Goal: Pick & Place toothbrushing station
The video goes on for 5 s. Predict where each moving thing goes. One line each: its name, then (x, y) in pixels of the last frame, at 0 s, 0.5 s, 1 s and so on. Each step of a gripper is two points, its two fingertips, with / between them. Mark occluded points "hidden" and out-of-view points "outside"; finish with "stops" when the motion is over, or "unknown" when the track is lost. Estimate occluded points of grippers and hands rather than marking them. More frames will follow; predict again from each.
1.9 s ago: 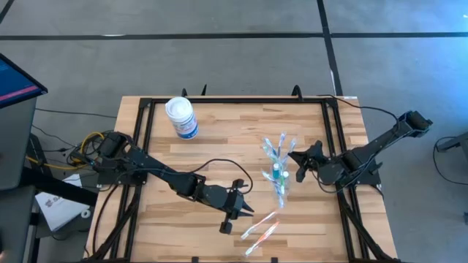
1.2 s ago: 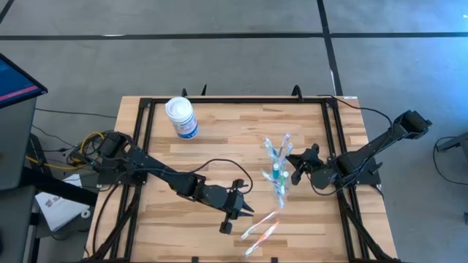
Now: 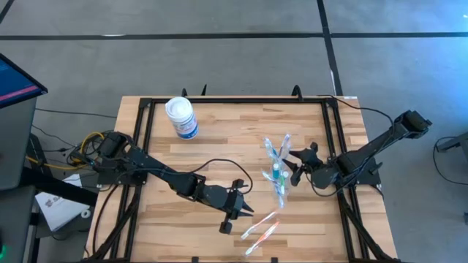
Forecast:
robot's left gripper: (254, 212)/(253, 215) (254, 212)/(253, 215) (253, 212)/(253, 215) (248, 219)/(247, 222) (236, 228)/(235, 233) (237, 235)/(236, 240) (234, 236)/(233, 243) (236, 237)/(236, 246) (238, 233)/(238, 239) (240, 233)/(240, 240) (245, 235)/(245, 240)
robot's right gripper: (283, 159)/(287, 152) (284, 157)/(288, 150) (286, 171)/(288, 164) (291, 188)/(292, 182) stops

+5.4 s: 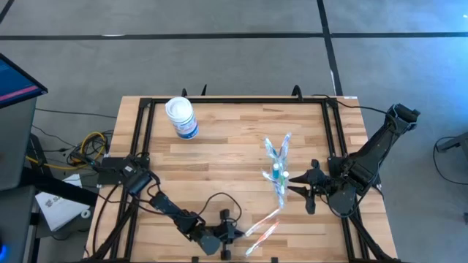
wrapped pink toothbrush: (263, 221) (257, 218) (256, 208) (262, 194) (267, 185) stops
robot's left gripper: (244, 234)/(244, 234) (247, 230)/(247, 230) (250, 216)/(250, 216) (254, 199)/(254, 199) (260, 188)/(260, 188) stops
robot's right gripper: (288, 187)/(289, 181) (288, 187)/(289, 181) (288, 187)/(289, 181) (285, 189)/(286, 182) (279, 186)/(280, 180) (272, 186)/(273, 179) (269, 187)/(269, 180) (263, 187)/(263, 180) (262, 188)/(262, 181) (259, 186)/(259, 182) (260, 186)/(260, 186)

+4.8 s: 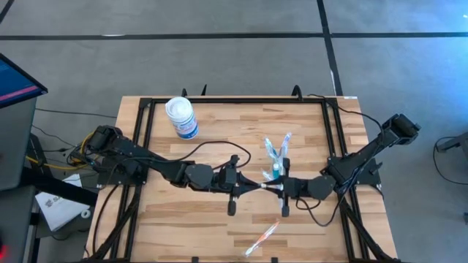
wrapped pink toothbrush: (268, 184) (273, 185) (280, 187) (284, 186) (286, 183) (287, 183) (288, 180) (287, 178) (285, 178) stops
robot's left gripper: (261, 185)/(261, 185) (260, 185)/(260, 188) (255, 196)/(255, 198) (249, 209)/(249, 211) stops
robot's right gripper: (259, 186)/(259, 185) (266, 185)/(266, 185) (274, 184)/(274, 184) (282, 180)/(282, 180) (286, 176)/(286, 176) (286, 176)/(286, 176) (288, 174)/(288, 174) (288, 169)/(288, 169) (286, 172)/(286, 172) (284, 174)/(284, 174) (283, 175)/(285, 173)

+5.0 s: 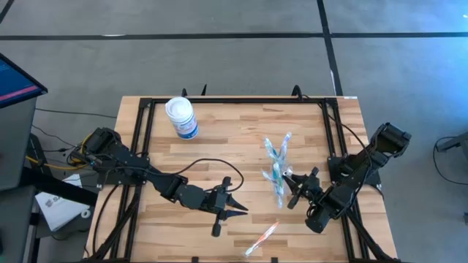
wrapped pink toothbrush: (283, 178) (284, 177) (282, 175) (282, 175) (281, 170) (281, 165) (281, 162) stops
robot's left gripper: (248, 210)/(248, 213) (248, 210)/(248, 213) (248, 210)/(248, 213) (248, 210)/(248, 213) (249, 210)/(248, 212) (249, 210)/(248, 212) (248, 210)/(248, 213) (241, 226)/(240, 229) (233, 223)/(233, 226) stops
robot's right gripper: (283, 175)/(285, 173) (282, 177)/(286, 172) (278, 180)/(284, 172) (277, 178)/(283, 169) (277, 177)/(283, 168) (281, 174)/(287, 165) (289, 175)/(294, 165) (295, 194)/(296, 184) (293, 219)/(292, 207) (280, 242)/(279, 229) (263, 251)/(261, 239)

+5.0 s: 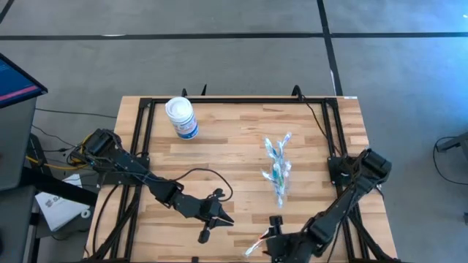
wrapped orange toothbrush: (263, 238) (263, 238) (263, 238) (263, 238) (263, 238) (263, 239) (263, 241) (258, 240) (258, 237) (272, 231) (284, 218)
robot's right gripper: (263, 251)/(261, 239) (260, 255)/(258, 247) (259, 253)/(256, 245) (255, 251)/(253, 244) (256, 250)/(253, 242) (254, 252)/(251, 245) (254, 249)/(253, 247) (247, 247)/(247, 247) (247, 240)/(247, 240) (260, 226)/(260, 226) (281, 212)/(281, 211)

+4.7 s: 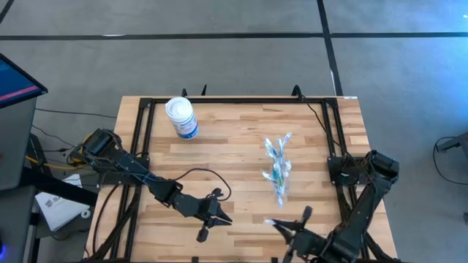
wrapped orange toothbrush: (279, 229) (287, 212) (291, 199) (298, 186) (305, 181) (305, 190) (297, 199) (289, 200) (291, 192) (287, 186) (283, 182)
robot's right gripper: (270, 221)/(270, 221) (281, 203)/(281, 203) (281, 192)/(282, 191) (289, 179)/(289, 179) (302, 168)/(302, 168) (302, 184)/(302, 184) (291, 196)/(291, 195) (275, 203)/(275, 203) (287, 193)/(287, 193) (284, 184)/(284, 184) (288, 182)/(288, 181)

